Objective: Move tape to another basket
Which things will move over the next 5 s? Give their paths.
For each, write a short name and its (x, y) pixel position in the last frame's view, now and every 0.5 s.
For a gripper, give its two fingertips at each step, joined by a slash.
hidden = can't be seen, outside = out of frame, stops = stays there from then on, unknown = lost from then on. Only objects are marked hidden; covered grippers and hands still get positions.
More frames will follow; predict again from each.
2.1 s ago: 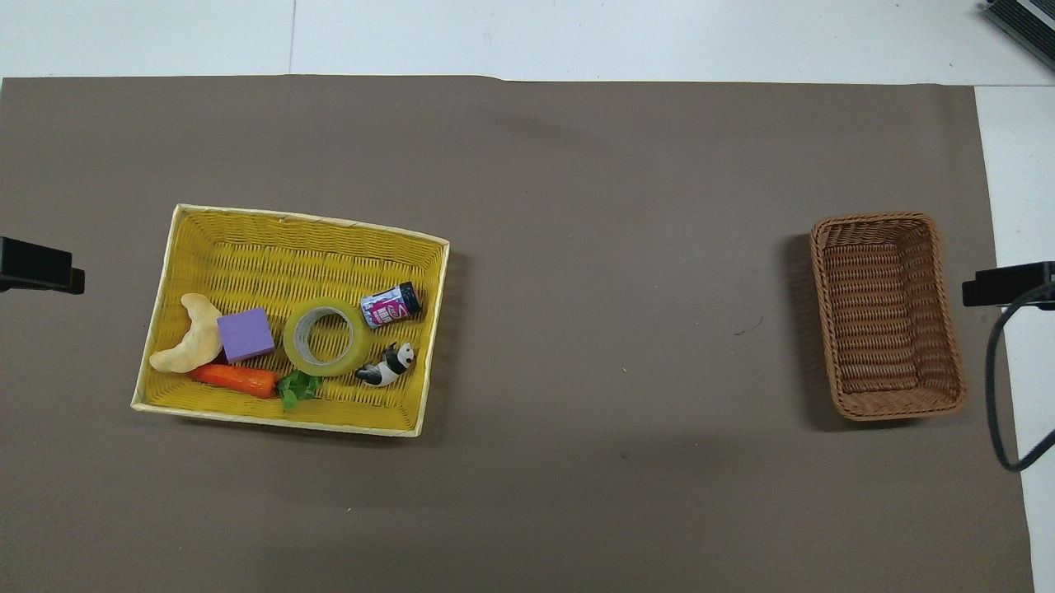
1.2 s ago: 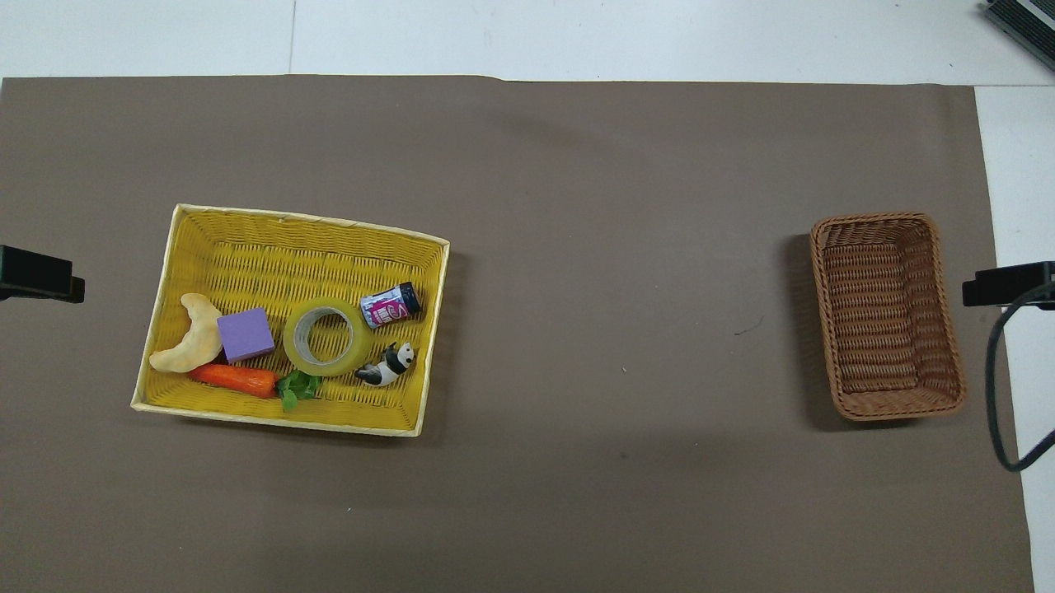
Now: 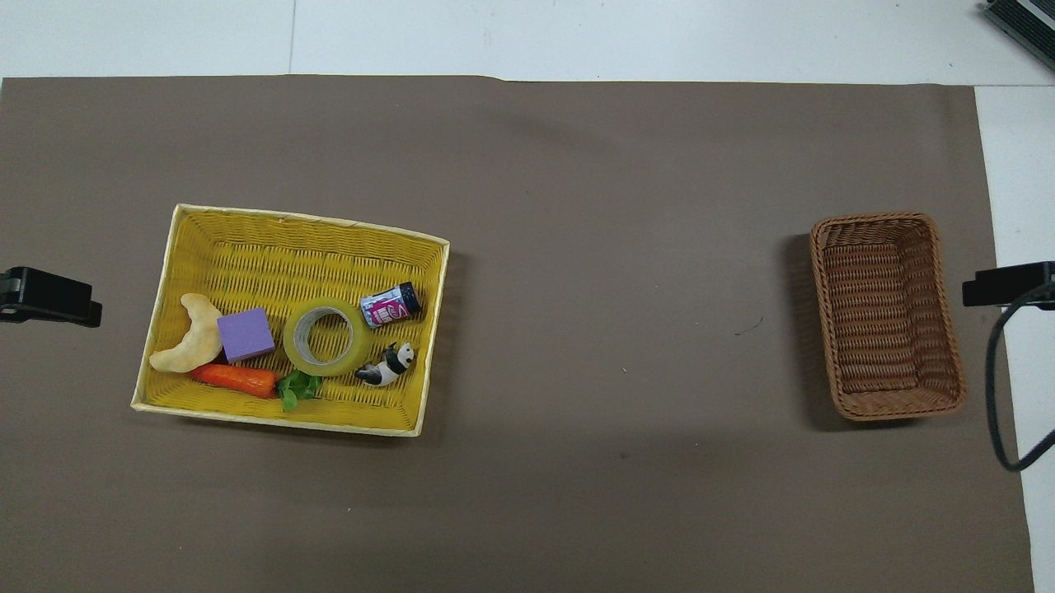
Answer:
yellow tape roll: (326, 338) (326, 338) (326, 338) (326, 338) (326, 337) (324, 334) (316, 320) (304, 302) (282, 288) (374, 295) (498, 311)
robot's left gripper: (115, 318)/(17, 320) (209, 322)/(128, 316) (247, 293)/(179, 276) (300, 295)/(245, 273) (319, 321)/(273, 296) (308, 320)/(296, 313) (297, 308)/(285, 303) (285, 294)/(272, 290) (249, 284)/(232, 285) (345, 304)/(328, 307) (465, 318)/(448, 321)

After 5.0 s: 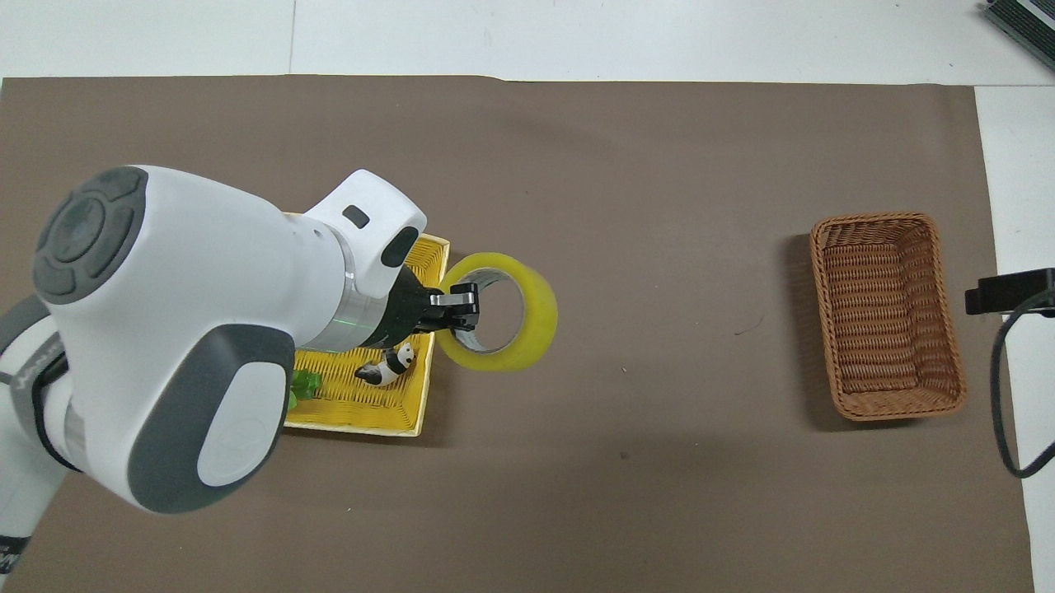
yellow tape roll: (498, 311) (570, 301) (602, 308) (615, 331) (615, 333) (616, 320) (626, 299) (637, 287) (655, 270) (692, 251) (779, 234)
robot's left gripper: (465, 318)/(448, 321) (563, 304)/(546, 307) (575, 315)/(559, 317) (583, 331)/(566, 333) (583, 335)/(566, 338) (587, 310)/(571, 314) (596, 303)/(580, 309) (611, 294)/(596, 302) (628, 283)/(609, 294) (637, 259)/(577, 300) (547, 245)/(485, 288)
robot's right gripper: outside/(974, 302) outside/(978, 311) (960, 278)/(876, 281) (798, 243)/(735, 234) (743, 247)/(692, 219) (697, 283)/(642, 259) (702, 310)/(648, 295) (696, 291)/(645, 276) (690, 271)/(658, 261) (724, 244)/(696, 234) (802, 229)/(778, 219)

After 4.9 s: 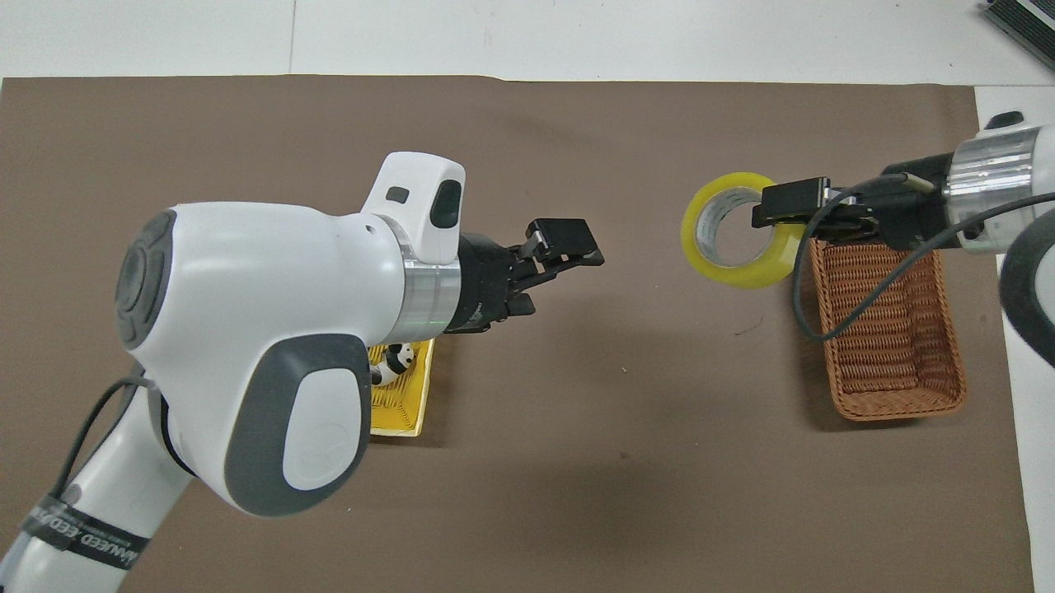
yellow tape roll: (742, 231) (875, 244) (869, 278) (884, 306) (881, 302) (876, 289) (873, 272) stops
robot's left gripper: (585, 250)/(523, 296) (464, 225)/(402, 263) (322, 217)/(254, 241) (215, 237)/(143, 248) (185, 264)/(102, 257) (171, 263)/(87, 258) (158, 262)/(74, 258) (133, 261)/(47, 260) (120, 269)/(33, 269) (103, 271)/(12, 272) (102, 271)/(11, 272)
robot's right gripper: (776, 227)/(750, 218) (916, 243)/(898, 237) (882, 273)/(866, 264) (909, 307)/(896, 298) (891, 305)/(884, 302) (902, 303)/(880, 292) (920, 258)/(881, 254) (943, 203)/(886, 207) (915, 186)/(839, 186) (1020, 229)/(928, 221) (1007, 270)/(916, 262)

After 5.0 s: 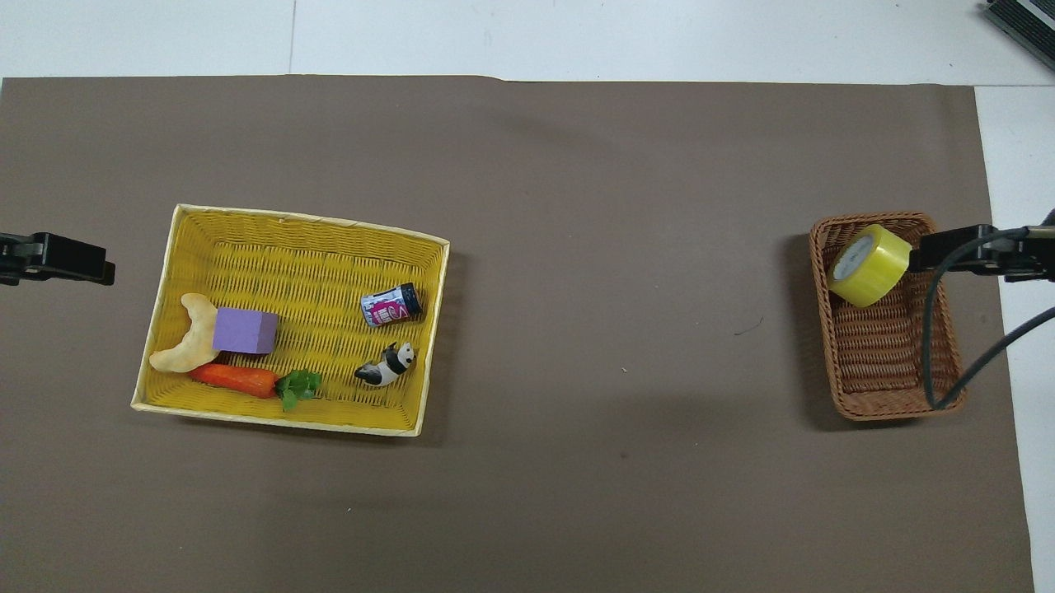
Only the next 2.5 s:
robot's right gripper: (1007, 270)/(916, 262) (1017, 293)/(924, 285) (1034, 313)/(938, 305) (1034, 310)/(937, 303) (1037, 307)/(939, 301) outside/(961, 316)

